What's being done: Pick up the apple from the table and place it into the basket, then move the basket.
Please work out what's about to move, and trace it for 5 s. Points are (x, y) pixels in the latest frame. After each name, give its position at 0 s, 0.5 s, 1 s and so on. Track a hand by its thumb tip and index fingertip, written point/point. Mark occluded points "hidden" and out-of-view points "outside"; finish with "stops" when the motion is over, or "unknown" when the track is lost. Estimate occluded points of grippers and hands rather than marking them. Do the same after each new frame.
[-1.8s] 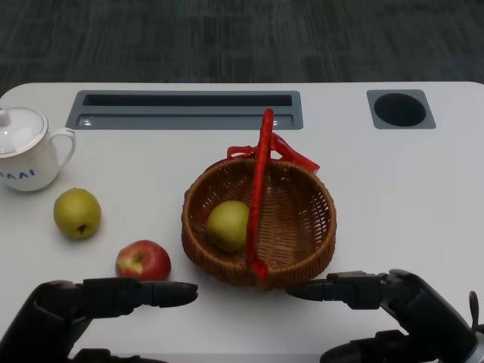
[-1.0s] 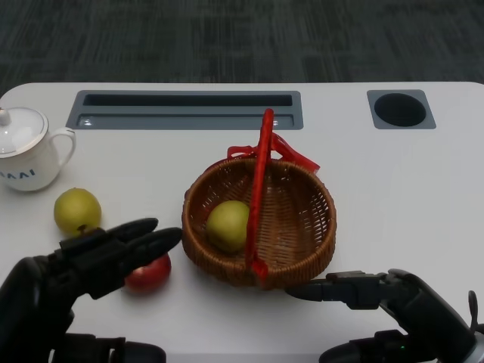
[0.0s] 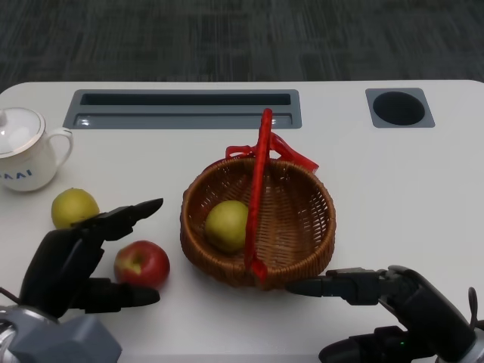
red apple: (143, 266) (143, 266) (146, 258) (150, 250) (157, 256) (154, 242) (161, 221) (185, 197) (206, 186) (222, 191) (276, 224)
left robot hand: (158, 297)/(162, 202) (154, 304)/(158, 216) (156, 294)/(160, 215) (161, 283)/(165, 211) (167, 291)/(173, 215) (166, 278)/(174, 196) (174, 259)/(183, 174) (196, 236)/(211, 149) (214, 225)/(233, 141) (224, 230)/(249, 148) (227, 246)/(246, 126)

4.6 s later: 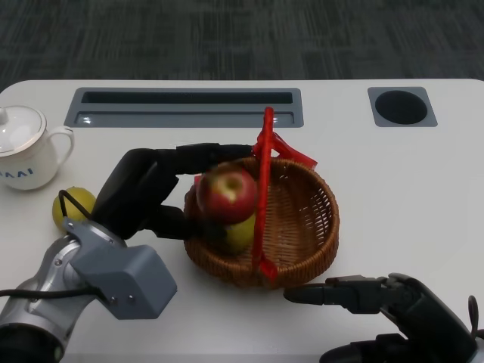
red apple: (227, 194) (288, 232) (287, 230) (287, 231) (287, 231) (287, 231) (287, 231) (284, 223) (278, 212) (281, 233) (275, 232)
wicker basket with red handle: (262, 218) (265, 219) (267, 220) (267, 220) (267, 220) (267, 220) (267, 220) (265, 219) (260, 208) (260, 224) (253, 221)
yellow-green pear: (233, 226) (234, 230) (237, 228) (237, 228) (237, 228) (237, 228) (237, 228) (234, 227) (230, 216) (230, 248) (229, 253)
left robot hand: (225, 233)/(253, 150) (228, 250)/(244, 119) (223, 262)/(238, 125) (203, 291)/(216, 168) (189, 307)/(203, 193) (181, 311)/(194, 200) (181, 313)/(194, 203) (179, 311)/(192, 203) (185, 312)/(199, 203) (187, 310)/(198, 205) (183, 303)/(191, 199)
right robot hand: (321, 361)/(284, 294) (321, 361)/(285, 295) (324, 360)/(288, 294) (367, 339)/(329, 269) (367, 302)/(325, 242) (344, 281)/(298, 228) (314, 290)/(272, 253) (315, 283)/(269, 250) (309, 274)/(267, 245) (330, 290)/(289, 276) (312, 287)/(275, 265)

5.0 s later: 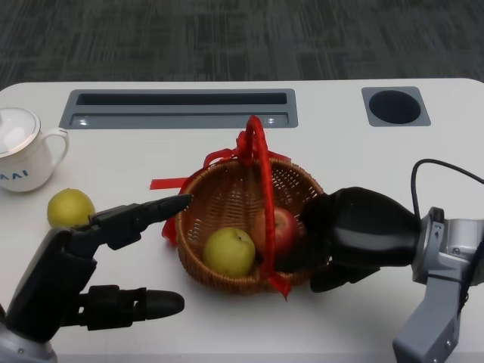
red apple: (275, 232) (312, 197) (349, 161) (391, 131) (394, 131) (396, 143) (396, 150) stops
wicker basket with red handle: (253, 221) (297, 184) (340, 146) (388, 113) (395, 113) (392, 123) (394, 126) stops
yellow-green pear: (229, 253) (273, 207) (318, 160) (363, 122) (371, 119) (371, 119) (370, 126) stops
left robot hand: (183, 303)/(191, 199) (179, 305)/(185, 201) (174, 307)/(179, 203) (169, 310)/(172, 206) (166, 318)/(169, 216) (166, 323)/(168, 219) (167, 321)/(170, 217) (168, 320)/(171, 216) (168, 322)/(172, 216) (169, 324)/(173, 218) (168, 326)/(172, 218)
right robot hand: (312, 287)/(275, 265) (333, 244)/(306, 216) (355, 202)/(336, 167) (383, 168)/(371, 124) (386, 164)/(377, 120) (384, 170)/(363, 131) (379, 180)/(354, 111) (381, 187)/(365, 114) (390, 198)/(383, 120) (374, 249)/(361, 168) (333, 296)/(307, 216)

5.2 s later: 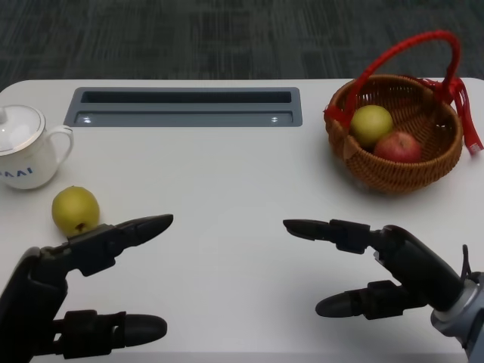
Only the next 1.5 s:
left robot hand: (166, 327)/(172, 218) (168, 323)/(175, 219) (170, 318)/(179, 220) (172, 315)/(181, 221)
right robot hand: (317, 309)/(287, 228) (309, 305)/(279, 229) (301, 302)/(271, 229) (296, 300)/(266, 230)

